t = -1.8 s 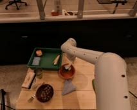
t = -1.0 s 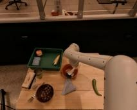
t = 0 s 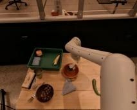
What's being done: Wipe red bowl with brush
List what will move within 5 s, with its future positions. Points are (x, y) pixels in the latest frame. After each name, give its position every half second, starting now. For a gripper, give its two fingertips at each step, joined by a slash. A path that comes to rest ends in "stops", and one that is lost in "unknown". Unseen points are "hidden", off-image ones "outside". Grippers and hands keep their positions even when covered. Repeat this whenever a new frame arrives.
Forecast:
brush with black bristles: (71, 68) (70, 70) (70, 73) (71, 71) (73, 67) (70, 69) (72, 71) (74, 70) (73, 69) (70, 72) (75, 71)
robot's right gripper: (78, 63)/(77, 63) (73, 65)/(73, 64) (74, 68)/(74, 68) (81, 66)/(80, 66) (80, 63)/(80, 62) (75, 64)/(75, 63) (77, 66)/(76, 66) (83, 64)/(82, 64) (78, 64)/(77, 63) (77, 67)/(76, 67) (82, 66)/(81, 66)

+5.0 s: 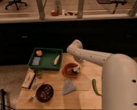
brush with black bristles: (75, 71) (72, 70) (71, 71) (73, 72) (73, 70) (70, 69) (71, 71) (73, 70) (71, 70) (70, 72) (72, 73)
robot's right gripper: (82, 66)/(81, 66) (79, 64)/(78, 64) (77, 66)/(76, 65) (81, 68)/(80, 67) (80, 64)/(80, 63) (76, 64)/(75, 63) (75, 66)/(75, 66) (80, 64)/(79, 64) (78, 63)/(77, 63) (76, 66)/(75, 66) (78, 67)/(77, 67)

